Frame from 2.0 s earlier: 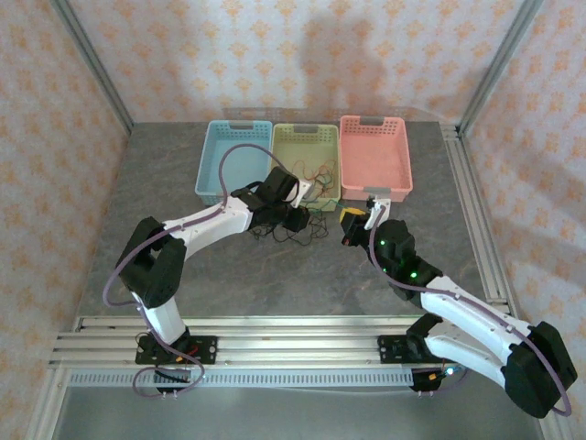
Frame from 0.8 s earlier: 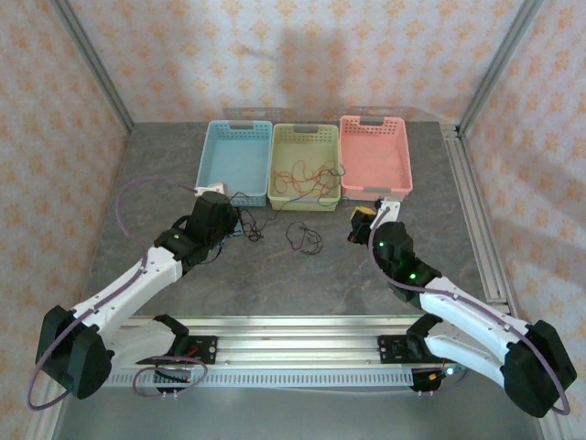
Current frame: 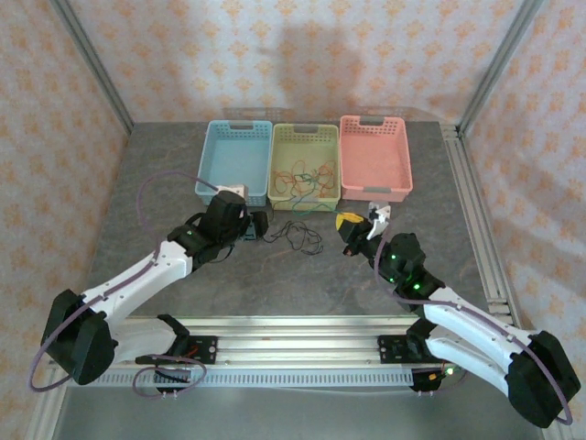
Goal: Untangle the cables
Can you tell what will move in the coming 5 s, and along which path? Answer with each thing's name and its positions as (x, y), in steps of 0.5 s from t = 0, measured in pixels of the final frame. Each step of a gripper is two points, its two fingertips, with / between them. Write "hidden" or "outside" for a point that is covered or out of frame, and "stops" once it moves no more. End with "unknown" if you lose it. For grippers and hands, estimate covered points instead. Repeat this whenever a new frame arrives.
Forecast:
green cable: (300, 195) (298, 203) (297, 206) (296, 208) (298, 201) (309, 187) (303, 192) (289, 214) (282, 229) (281, 232) (282, 234)
robot's left gripper: (243, 218)/(263, 218) (264, 199)/(282, 202) (268, 200)/(284, 203) (276, 193)/(281, 194) (258, 192)/(258, 192) (205, 205)/(205, 205) (214, 230)/(233, 223) (219, 191)/(239, 183) (253, 188)/(276, 188) (256, 191)/(277, 192) (265, 195)/(275, 196)
robot's right gripper: (340, 215)/(340, 215) (333, 219)/(333, 219) (332, 220)/(332, 220) (331, 220)/(331, 220) (335, 218)/(335, 218) (353, 213)/(353, 213) (339, 217)/(339, 217) (321, 232)/(321, 232) (314, 236)/(314, 236) stops

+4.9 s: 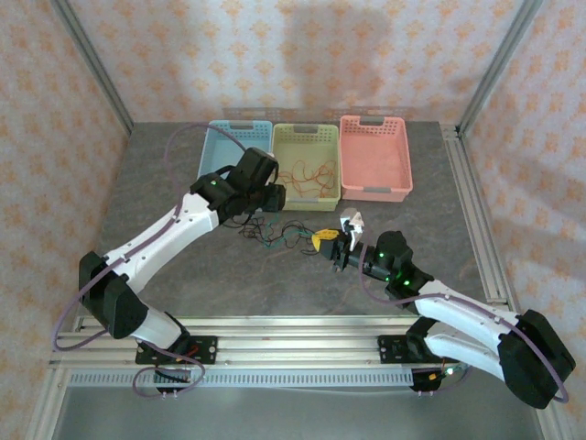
green cable: (282, 234) (282, 234) (271, 203) (281, 193) (297, 187) (325, 173) (371, 146) (385, 140) (378, 148) (372, 149) (374, 159)
robot's left gripper: (262, 195)/(278, 196) (267, 194)/(267, 194) (192, 168)/(192, 168) (188, 180)/(189, 180) (180, 207)/(207, 192) (201, 232)/(225, 221) (211, 229)/(235, 220) stops
robot's right gripper: (314, 236)/(314, 236) (315, 235)/(315, 235) (342, 216)/(342, 216) (352, 213)/(352, 213) (360, 209)/(360, 209) (379, 188)/(379, 188) (405, 174)/(405, 174) (423, 167)/(423, 167) (412, 172)/(412, 172) (395, 161)/(395, 161) (381, 165)/(391, 171)

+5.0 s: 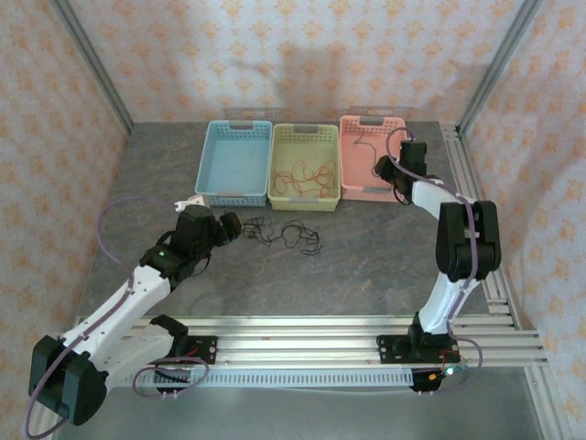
black cable: (277, 233) (277, 233) (277, 233) (277, 233) (277, 232) (280, 229) (283, 226) (288, 223) (291, 222) (293, 220) (295, 219)
black cable: (249, 226) (249, 226) (249, 226) (249, 226) (250, 226) (254, 226) (257, 226) (261, 226) (264, 226) (268, 227) (273, 227)
robot's left gripper: (209, 228)/(233, 219) (208, 228)/(232, 219) (208, 228)/(232, 219) (208, 228)/(232, 219) (208, 228)/(232, 219) (208, 228)/(233, 219) (236, 239)/(259, 232) (259, 248)/(279, 236) (266, 248)/(285, 233) (271, 234)/(283, 225) (268, 228)/(268, 228)
robot's right gripper: (381, 165)/(391, 170) (364, 164)/(378, 168) (306, 208)/(318, 206) (291, 224)/(303, 219) (299, 239)/(310, 231) (307, 229)/(307, 229) (311, 225)/(311, 225) (313, 220)/(313, 220) (314, 219)/(314, 219) (317, 219)/(317, 219) (324, 215)/(324, 215)

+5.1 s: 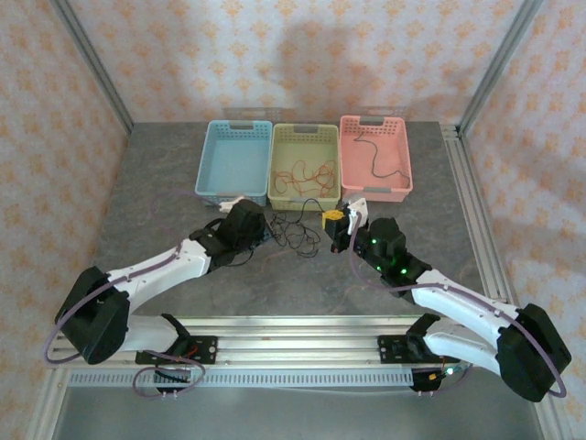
black cable: (296, 218) (296, 219) (296, 221) (294, 219) (294, 219) (295, 218) (297, 216) (297, 216) (298, 216) (306, 214) (313, 211)
black cable: (274, 227) (275, 227) (277, 227) (274, 225) (267, 234) (267, 235) (268, 234) (268, 234) (268, 234) (277, 233) (286, 233)
robot's left gripper: (265, 227)/(265, 227) (270, 229)/(287, 219) (281, 220)/(287, 216) (277, 215)/(277, 215) (235, 216)/(252, 204) (241, 226)/(258, 220) (254, 219)/(268, 217) (257, 224)/(269, 222) (261, 223)/(261, 223) (252, 224)/(252, 224) (249, 221)/(249, 221)
robot's right gripper: (325, 214)/(325, 214) (324, 216)/(324, 216) (323, 216)/(323, 216) (323, 216)/(323, 216) (330, 213)/(331, 213) (332, 212)/(332, 212) (333, 211)/(333, 211) (333, 211)/(333, 211) (335, 210)/(335, 210) (354, 205)/(354, 205) (356, 206)/(356, 206)

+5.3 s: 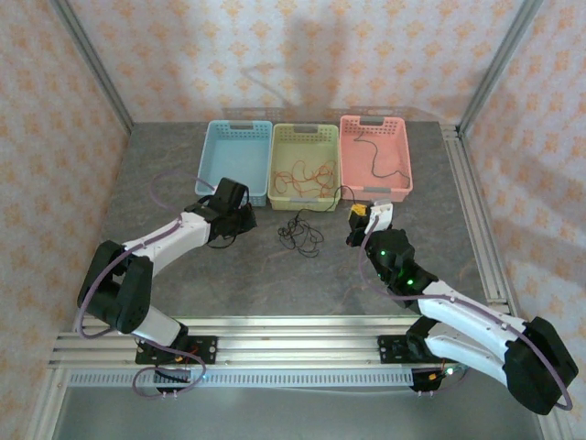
black cable: (318, 210) (333, 208) (337, 207) (332, 207) (330, 209) (324, 211) (321, 213) (326, 213) (327, 212) (320, 212) (314, 212)
black cable: (291, 233) (307, 232) (312, 231) (309, 230) (303, 231) (289, 231) (284, 233) (293, 239) (293, 240) (278, 242) (264, 244)
coiled black cable: (307, 239) (316, 238) (321, 237) stops
robot's left gripper: (248, 221)/(248, 221) (240, 221)/(240, 221) (244, 220)/(244, 220) (297, 209)/(312, 209) (302, 226)/(306, 227) (273, 234)/(276, 234) (245, 232)/(251, 232) (226, 235)/(233, 234) (274, 226)/(291, 228) (298, 230)/(306, 231) (265, 229)/(265, 229)
robot's right gripper: (355, 206)/(355, 206) (372, 203)/(372, 203) (373, 205)/(373, 205) (367, 207)/(367, 207) (367, 208)/(367, 208) (371, 207)/(371, 207) (377, 206)/(377, 206) (386, 207)/(386, 207) (383, 206)/(384, 206) (383, 206)/(383, 206) (388, 206)/(388, 206)

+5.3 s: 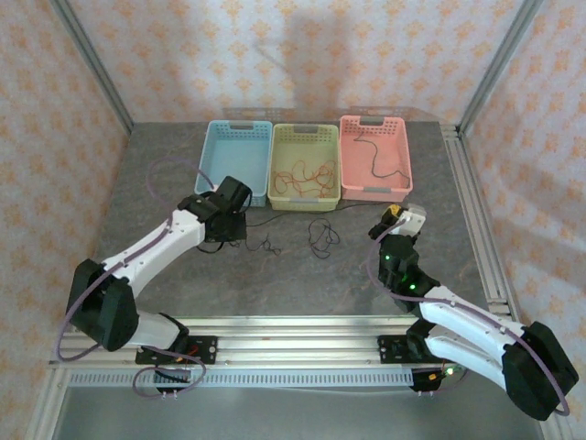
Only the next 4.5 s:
black cable: (309, 212) (330, 206) (350, 200) (306, 161) (271, 123) (245, 136) (227, 168) stops
black cable: (255, 245) (256, 240) (257, 235) (248, 234) (244, 233) (244, 233) (244, 233) (245, 233) (251, 234) (267, 241)
robot's left gripper: (231, 231)/(231, 231) (216, 236)/(216, 236) (222, 230)/(222, 230) (205, 227)/(205, 227) (200, 230)/(200, 230) (198, 230)/(198, 230) (198, 230)/(198, 230) (203, 231)/(203, 231) (227, 220)/(227, 220) (250, 208)/(250, 208)
robot's right gripper: (396, 207)/(396, 207) (416, 208)/(416, 208) (399, 189)/(399, 189) (353, 138)/(353, 138) (309, 96)/(309, 96) (265, 122)/(265, 122) (246, 152)/(253, 153) (261, 162)/(272, 161) (287, 213)/(300, 204) (280, 222)/(293, 208)

